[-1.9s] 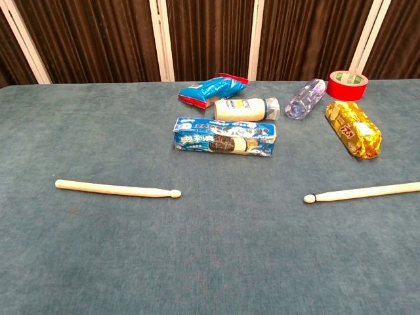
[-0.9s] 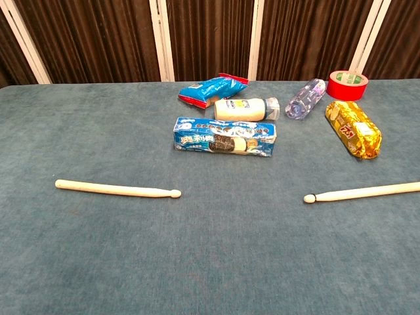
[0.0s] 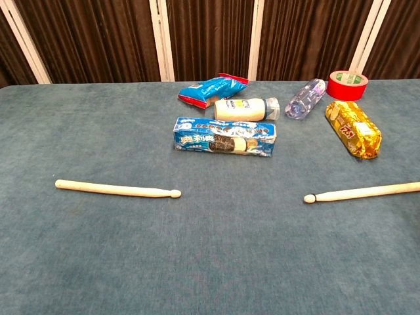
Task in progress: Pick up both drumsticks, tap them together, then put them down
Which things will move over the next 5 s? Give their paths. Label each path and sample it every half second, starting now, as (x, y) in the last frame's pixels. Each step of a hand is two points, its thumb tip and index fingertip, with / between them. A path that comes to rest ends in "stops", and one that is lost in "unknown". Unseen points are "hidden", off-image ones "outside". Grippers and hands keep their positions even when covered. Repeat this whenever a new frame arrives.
right robot hand: outside (409, 202)/(396, 172) (407, 203)/(397, 176) (407, 202)/(402, 178) (405, 198)/(403, 178) (401, 195)/(404, 180) (399, 193)/(408, 183) stops

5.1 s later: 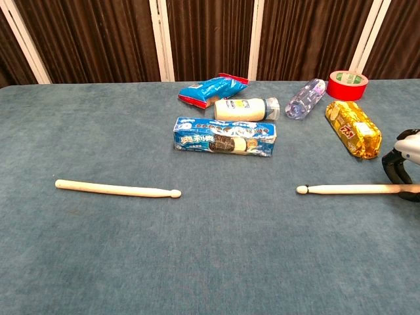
plain wooden drumstick: (118, 190) (118, 190) (118, 190) (118, 190) (118, 190) (118, 190) (118, 190) (118, 190) (116, 192) (111, 193) (106, 192)
wooden drumstick with black ring: (364, 189) (353, 179) (354, 138) (348, 97) (341, 73) (343, 81) (351, 84) (359, 83) (364, 80) stops
left robot hand: outside outside outside outside (3, 177)/(20, 142) (49, 188)/(59, 164) (75, 188)/(79, 172) (80, 192)/(80, 181) (84, 198)/(82, 187) (82, 199)/(76, 190) (78, 197)/(71, 188)
right robot hand: (399, 194)/(409, 184) (388, 188)/(400, 178) (389, 155)/(398, 145) (386, 119)/(396, 109) (381, 97)/(392, 88) (383, 103)/(395, 94) (389, 105)/(401, 96) (397, 104)/(409, 96) (401, 101)/(413, 93) stops

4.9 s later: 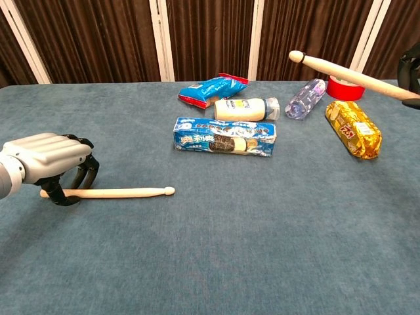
plain wooden drumstick: (108, 193) (102, 186) (108, 175) (119, 148) (131, 112) (156, 94) (186, 75) (205, 64) (205, 56) (200, 53) (156, 62)
wooden drumstick with black ring: (366, 81) (364, 82) (365, 81) (358, 77) (341, 62) (308, 55) (270, 55) (234, 45) (234, 44) (240, 37) (291, 61)
left robot hand: (79, 198)/(72, 190) (74, 190)/(66, 182) (81, 180)/(72, 171) (89, 159)/(81, 149) (103, 133)/(93, 125) (129, 125)/(120, 118) (157, 115)/(148, 110) (180, 108)/(171, 104) (182, 99)/(172, 96) (180, 97)/(169, 93) (129, 101)/(120, 94)
right robot hand: (403, 102)/(415, 93) (405, 101)/(416, 92) (405, 99)/(417, 90) (402, 96)/(415, 86) (385, 79)/(399, 69) (350, 71)/(363, 61) (313, 70)/(326, 60) (279, 64)/(293, 54) (280, 62)/(293, 53) (284, 56)/(298, 47) (331, 75)/(344, 65)

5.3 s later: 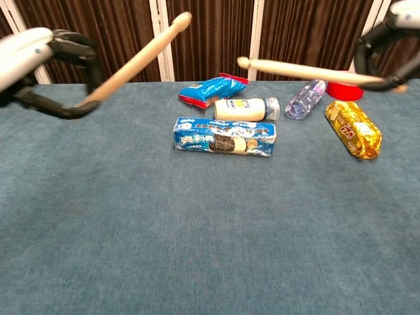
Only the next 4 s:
plain wooden drumstick: (129, 68) (60, 138) (70, 175) (77, 174) (77, 175) (86, 183) (93, 188) stops
wooden drumstick with black ring: (322, 75) (356, 140) (363, 171) (372, 189) (377, 205) stops
left robot hand: (98, 104)/(91, 94) (34, 152)/(26, 142) (41, 185)/(33, 175) (48, 183)/(42, 174) (47, 184)/(41, 174) (53, 191)/(51, 181) (55, 188)/(67, 168) (51, 179)/(77, 144) outside
right robot hand: (360, 86)/(372, 75) (398, 148)/(408, 136) (404, 177)/(415, 166) (416, 188)/(419, 175) (419, 189)/(416, 168) (419, 171)/(418, 144) (419, 161)/(419, 135) outside outside

